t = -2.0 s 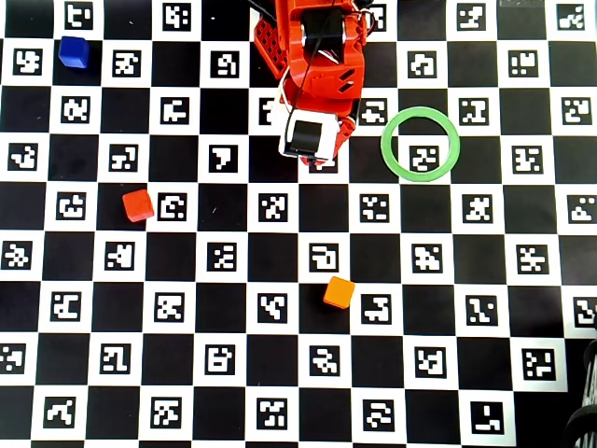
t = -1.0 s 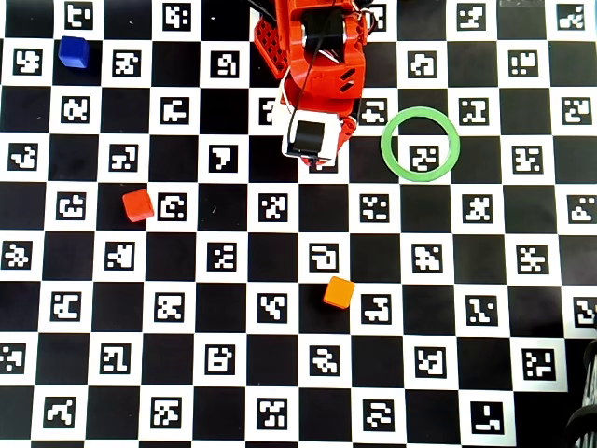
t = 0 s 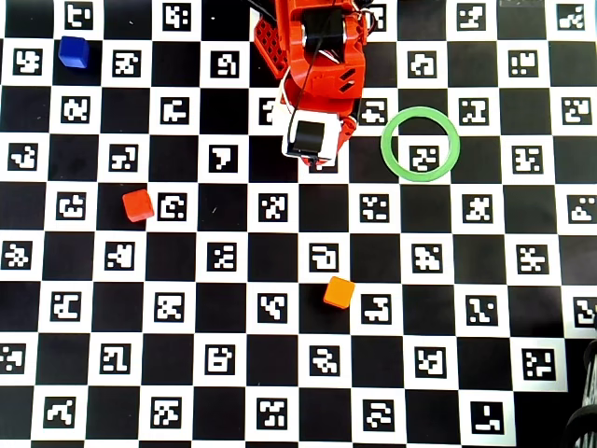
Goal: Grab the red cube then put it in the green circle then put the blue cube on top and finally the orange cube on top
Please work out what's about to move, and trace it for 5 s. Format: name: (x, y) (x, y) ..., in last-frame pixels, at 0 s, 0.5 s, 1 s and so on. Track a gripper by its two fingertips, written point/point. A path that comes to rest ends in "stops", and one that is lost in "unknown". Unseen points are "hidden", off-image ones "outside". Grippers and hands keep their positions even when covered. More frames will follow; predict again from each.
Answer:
red robot gripper: (310, 157)/(317, 159) (306, 158)/(313, 161) (302, 159)/(308, 164) (253, 157)/(257, 168) (182, 169)/(183, 202) (137, 181)/(137, 226) (123, 193)/(122, 245) (133, 192)/(132, 247) (132, 191)/(132, 252) (135, 191)/(146, 257) (139, 191)/(148, 240)

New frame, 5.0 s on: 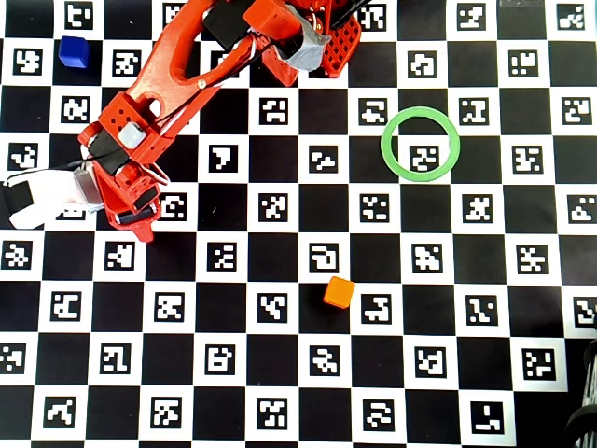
red cube: (145, 205) (153, 203) hidden hidden hidden (430, 148) (429, 143) (431, 141) (428, 140) stops
red robot gripper: (139, 191)/(148, 240) (161, 188)/(167, 218) (244, 178)/(246, 208) (377, 176)/(374, 206) (412, 152)/(408, 182) (433, 135)/(430, 166) (432, 129)/(431, 161) (433, 127)/(432, 160) (430, 126)/(429, 160) (426, 123)/(420, 165) (428, 133)/(425, 183)

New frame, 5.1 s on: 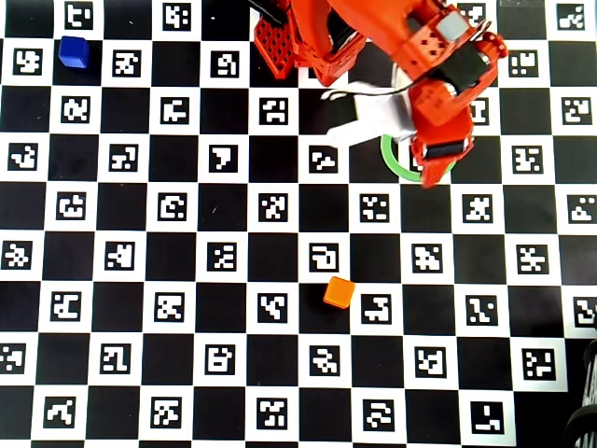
blue cube: (74, 52) (74, 52) (74, 52) (74, 52) (74, 52) (74, 52) (74, 52) (74, 52) (77, 53) (82, 53) (86, 53)
red robot gripper: (428, 135)/(427, 187) (278, 177)/(276, 234) (112, 107)/(110, 170) (65, 51)/(62, 115) (53, 22)/(47, 83) (58, 21)/(53, 81) (70, 30)/(68, 89) (72, 33)/(69, 93) (75, 35)/(73, 86) (80, 37)/(79, 78) (97, 52)/(97, 83)

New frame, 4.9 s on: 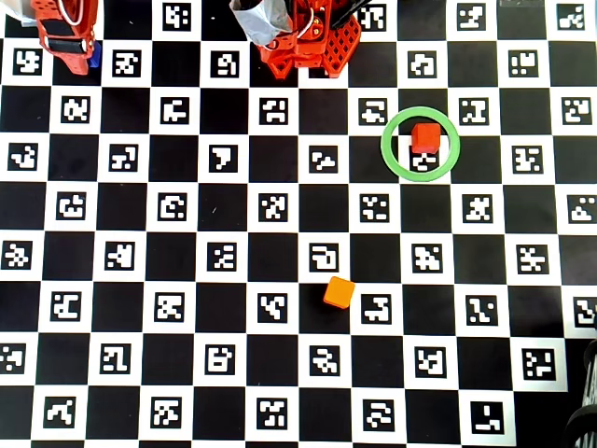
blue cube: (86, 53) hidden hidden hidden hidden (426, 140) (431, 119) (432, 127) (440, 126) (436, 129) (433, 132)
red robot gripper: (83, 39)/(83, 71) (154, 101)/(153, 132) (224, 163)/(222, 193) (309, 212)/(305, 241) (414, 181)/(410, 211) (431, 127)/(427, 159) (435, 106)/(432, 139) (437, 114)/(434, 147) (444, 113)/(442, 146) (440, 116)/(439, 148) (437, 119)/(436, 151)

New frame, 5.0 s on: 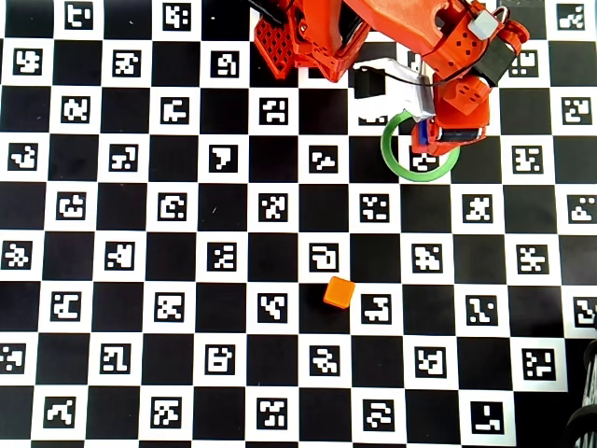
red robot gripper: (437, 119)/(436, 151) (434, 119)/(434, 152) (431, 115)/(424, 173) (451, 133)/(450, 199) (404, 219)/(402, 269) (356, 273)/(352, 322) (345, 280)/(338, 330) (343, 278)/(332, 328) (345, 279)/(331, 330) (348, 282)/(330, 332) (342, 282)/(329, 322)

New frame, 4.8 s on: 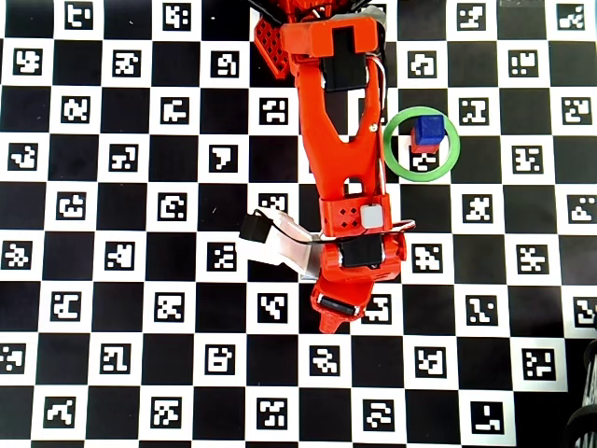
orange cube: hidden hidden hidden (410, 180) (450, 114) (441, 119) (432, 125) stops
red robot gripper: (341, 288)/(326, 331) (343, 273)/(332, 308) (345, 242)/(339, 271) (413, 168)/(410, 203) (453, 100)/(453, 134) (444, 105)/(444, 140) (434, 111)/(435, 146) (432, 112)/(433, 147) (432, 111)/(434, 147) (434, 108)/(435, 155) (435, 108)/(435, 180)

